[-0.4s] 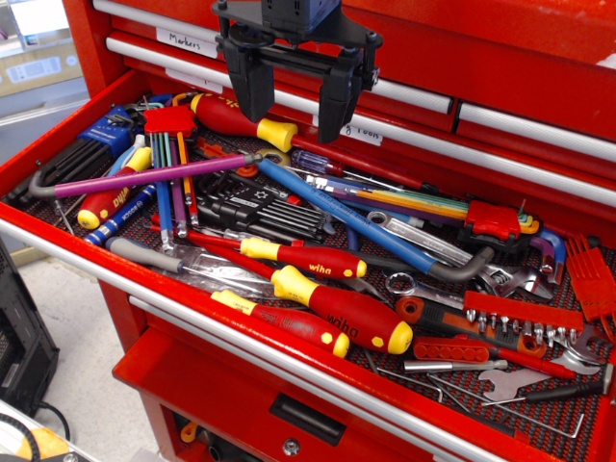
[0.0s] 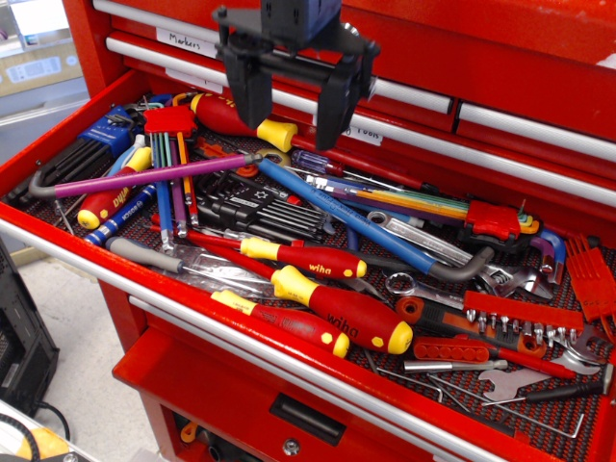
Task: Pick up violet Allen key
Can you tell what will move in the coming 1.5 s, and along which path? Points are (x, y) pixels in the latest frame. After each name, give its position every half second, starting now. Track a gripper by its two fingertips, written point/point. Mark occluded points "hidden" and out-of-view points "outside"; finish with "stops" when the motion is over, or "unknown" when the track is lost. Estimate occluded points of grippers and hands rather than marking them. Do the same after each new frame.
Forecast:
black robot gripper: (253, 129)/(324, 149) (157, 119)/(198, 159) (138, 147)/(165, 187) (134, 167)/(154, 205)

